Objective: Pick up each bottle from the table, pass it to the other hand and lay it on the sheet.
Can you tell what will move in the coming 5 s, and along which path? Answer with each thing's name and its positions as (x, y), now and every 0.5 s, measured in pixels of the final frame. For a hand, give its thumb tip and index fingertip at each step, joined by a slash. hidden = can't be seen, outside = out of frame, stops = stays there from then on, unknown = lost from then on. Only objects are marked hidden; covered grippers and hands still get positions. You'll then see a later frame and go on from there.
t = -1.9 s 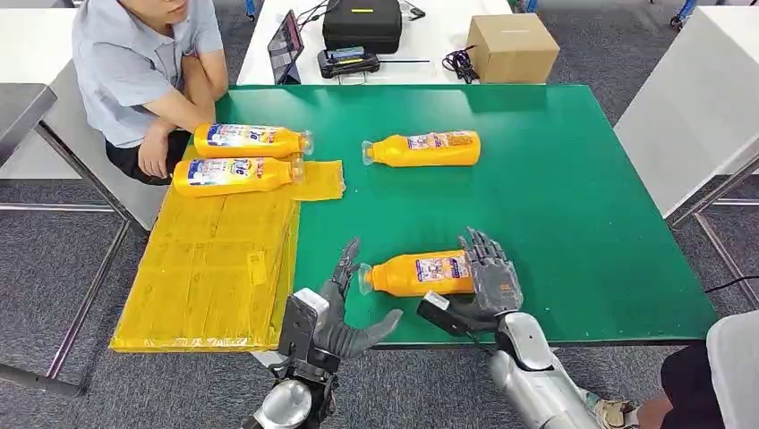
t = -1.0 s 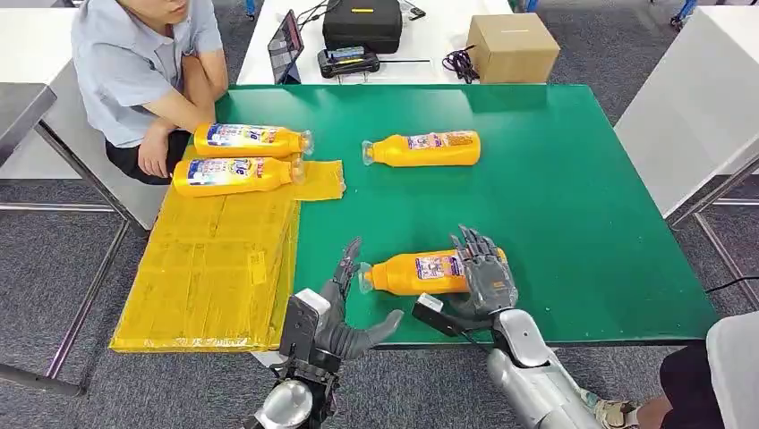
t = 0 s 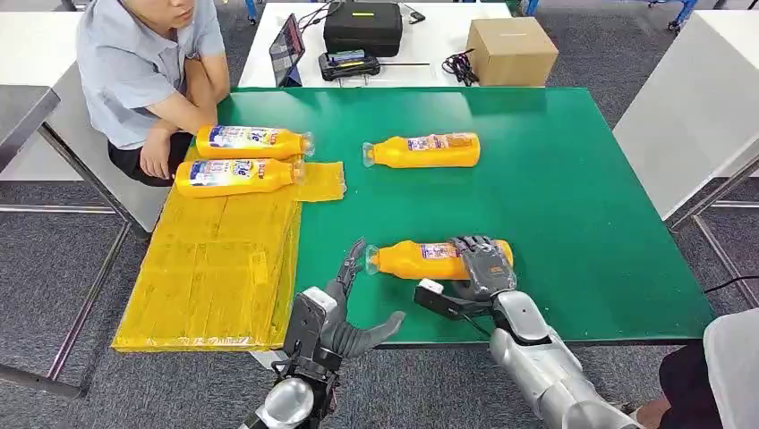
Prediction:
orange detergent bottle: (441, 260) (431, 255) (420, 250) (409, 245) (393, 243) (377, 241) (362, 242) (361, 242) (350, 244) (340, 246) (340, 245)
left robot hand: (402, 314)/(363, 241) (393, 307)/(352, 239) (385, 299)/(342, 238) (376, 292)/(331, 237) (371, 282)/(326, 236) (366, 272)/(322, 235) (372, 270)/(324, 239) (387, 279)/(340, 243) (376, 279)/(333, 245) (374, 265)/(323, 242) (374, 262)/(323, 241)
right robot hand: (446, 282)/(452, 239) (442, 280)/(446, 237) (438, 277)/(441, 235) (434, 275)/(435, 233) (416, 276)/(418, 231) (398, 277)/(401, 229) (385, 278)/(388, 228) (385, 279)/(386, 228) (374, 279)/(374, 230) (365, 281)/(364, 235) (365, 281)/(364, 235)

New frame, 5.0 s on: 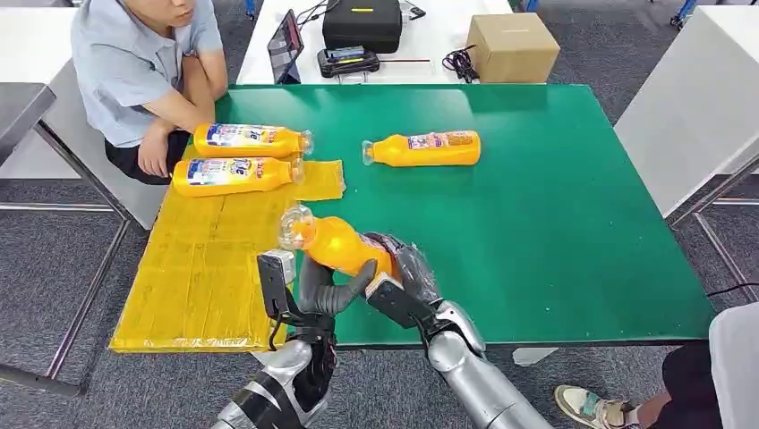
orange detergent bottle: (340, 245) (345, 244) (336, 238) (298, 212) (267, 209) (244, 218) (248, 243) (246, 245) (250, 234) stops
left robot hand: (374, 262)/(323, 241) (379, 262)/(320, 232) (368, 254)/(308, 225) (325, 228)/(287, 184) (279, 237)/(272, 180) (264, 243)/(254, 192) (273, 260)/(268, 220) (273, 260)/(269, 220) (277, 255)/(274, 215) (292, 261)/(289, 214) (307, 267)/(298, 213)
right robot hand: (365, 281)/(364, 235) (365, 288)/(382, 218) (358, 287)/(381, 217) (351, 290)/(372, 216) (344, 292)/(362, 217) (344, 293)/(361, 217) (344, 293)/(361, 217) (344, 293)/(361, 217) (344, 293)/(361, 217) (347, 294)/(362, 218) (359, 293)/(382, 219)
operator's hand: outside outside outside outside outside (686, 150)/(665, 170) (664, 158)/(642, 177) (657, 157)/(635, 176) (680, 144)/(658, 161) (725, 147)/(706, 157) outside

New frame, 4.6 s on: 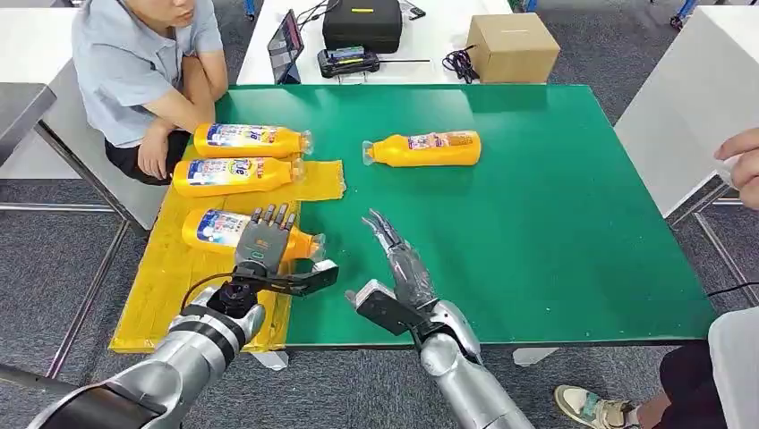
orange detergent bottle: (251, 235) (251, 235) (251, 235) (251, 235) (251, 235) (251, 235) (247, 231) (236, 200) (235, 194) stops
orange detergent bottle: (423, 149) (424, 149) (425, 149) (426, 149) (439, 244) (435, 268) (435, 268) (435, 267) stops
orange detergent bottle: (237, 175) (237, 175) (237, 175) (237, 175) (237, 175) (237, 175) (238, 174) (240, 169) (240, 165) stops
left robot hand: (295, 263)/(293, 214) (310, 268)/(299, 213) (324, 273)/(305, 211) (338, 277)/(311, 210) (350, 280)/(307, 213) (375, 288)/(326, 218) (379, 287)/(326, 216) (395, 293)/(349, 219) (403, 299)/(360, 223) (412, 305)/(371, 226) (412, 306)/(373, 228)
right robot hand: (347, 294)/(363, 218) (361, 293)/(386, 219) (375, 292)/(410, 220) (389, 290)/(433, 222) (410, 284)/(462, 221) (448, 286)/(498, 226) (466, 299)/(492, 236) (466, 287)/(479, 222) (454, 287)/(462, 223) (441, 288)/(446, 224) (440, 288)/(444, 226)
seated person's right hand: outside outside outside (382, 137)/(396, 137) (387, 227)/(405, 239) (378, 251)/(396, 267) (260, 210)/(267, 225) (248, 159)/(263, 186) (234, 105)/(247, 124) (221, 52)/(230, 63) outside

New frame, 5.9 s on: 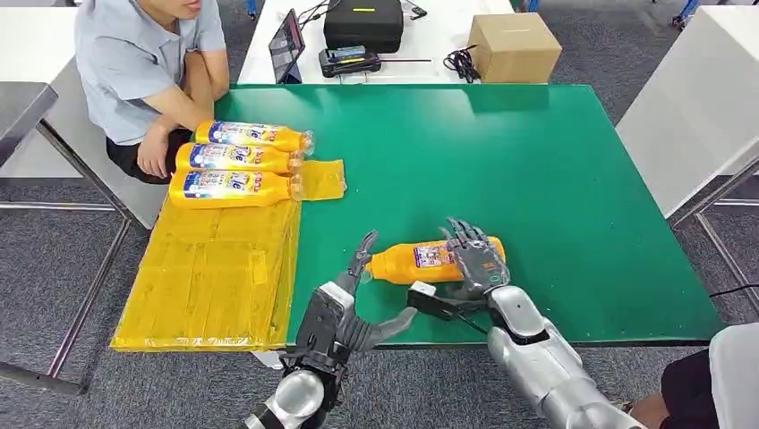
orange detergent bottle: (434, 261) (435, 260) (438, 258) (437, 256) (433, 255) (430, 253) (427, 243) (425, 233) (417, 234) (388, 238) (361, 239)
left robot hand: (414, 309)/(376, 232) (414, 311)/(376, 233) (414, 313)/(377, 235) (413, 312)/(378, 234) (411, 310)/(374, 232) (407, 306)/(368, 231) (394, 298)/(353, 236) (381, 290)/(338, 242) (381, 291)/(341, 244) (389, 285)/(348, 241) (384, 277)/(338, 241)
right robot hand: (439, 288)/(441, 229) (443, 287)/(446, 231) (452, 283)/(452, 236) (456, 281)/(454, 234) (456, 279)/(455, 234) (455, 278)/(453, 234) (454, 272)/(453, 229) (453, 265)/(453, 225) (446, 268)/(446, 224) (416, 274)/(416, 222) (393, 277)/(389, 224)

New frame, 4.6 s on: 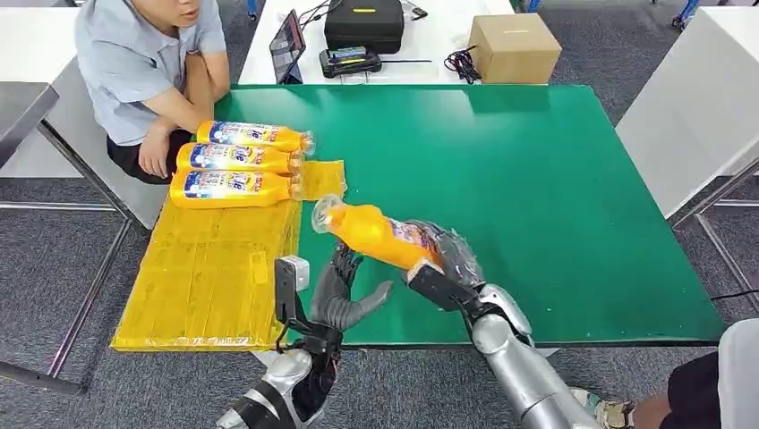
orange detergent bottle: (382, 238) (356, 239) (348, 239) (341, 239) (340, 239) (339, 238) (333, 234) (328, 230) (324, 226) (300, 230) (270, 236)
left robot hand: (390, 283)/(350, 241) (382, 275)/(336, 241) (378, 268)/(331, 238) (374, 262)/(327, 236) (373, 261)/(326, 235) (372, 260)/(324, 233) (365, 254)/(318, 224) (352, 253)/(317, 209) (339, 252)/(316, 194) (308, 254)/(298, 198) (275, 258)/(275, 209)
right robot hand: (410, 275)/(410, 222) (389, 277)/(384, 224) (381, 278)/(377, 225) (375, 279)/(371, 226) (372, 282)/(370, 224) (365, 292)/(372, 214) (364, 288)/(376, 214) (372, 290)/(387, 217) (379, 292)/(398, 220) stops

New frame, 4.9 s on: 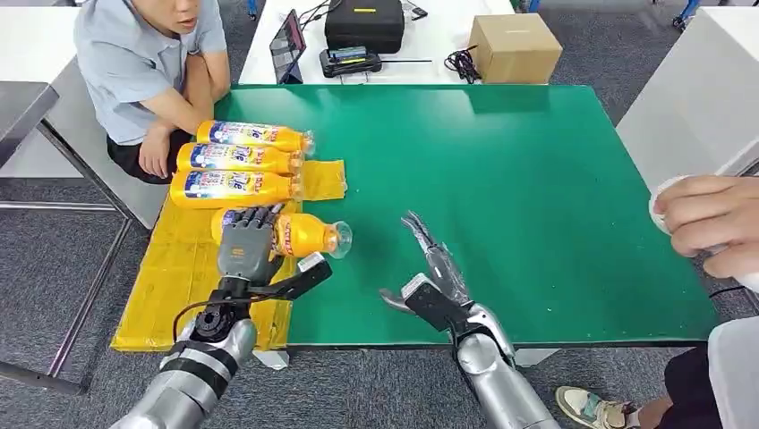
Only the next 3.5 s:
orange detergent bottle: (280, 233) (242, 244) (232, 243) stops
left robot hand: (282, 257)/(282, 205) (256, 261)/(253, 219) (249, 259)/(247, 218) (251, 258)/(249, 212) (259, 259)/(256, 215) (277, 265)/(271, 217) (290, 286)/(280, 224) (296, 313)/(291, 249)
right robot hand: (382, 292)/(402, 219) (382, 292)/(402, 220) (381, 292)/(401, 220) (379, 292)/(400, 219) (380, 292)/(400, 220) (384, 297)/(405, 225) (385, 305)/(408, 232) (395, 305)/(427, 235)
operator's hand: (678, 190)/(655, 210) (647, 183)/(625, 201) (656, 167)/(635, 185) (695, 158)/(673, 175) (715, 169)/(695, 182) outside outside outside

